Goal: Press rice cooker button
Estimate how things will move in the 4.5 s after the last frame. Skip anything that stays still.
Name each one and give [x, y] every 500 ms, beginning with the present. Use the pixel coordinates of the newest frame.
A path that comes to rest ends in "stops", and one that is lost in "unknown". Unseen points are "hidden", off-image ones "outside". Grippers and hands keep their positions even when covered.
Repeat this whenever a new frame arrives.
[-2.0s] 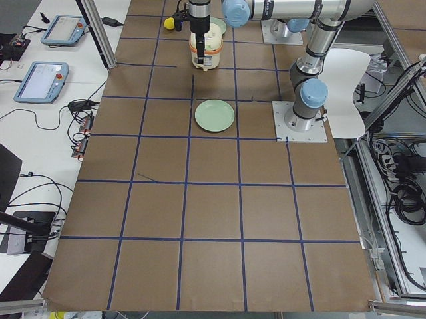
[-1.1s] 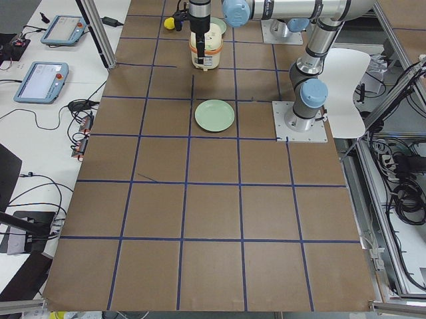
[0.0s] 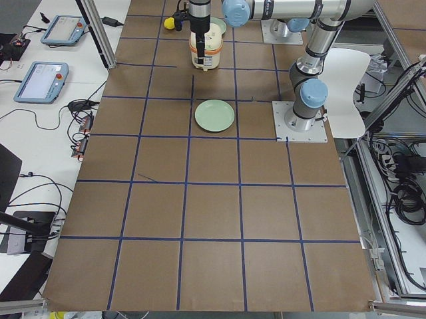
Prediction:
white rice cooker lid: [206, 34] [206, 34] [206, 31] [206, 28] stops

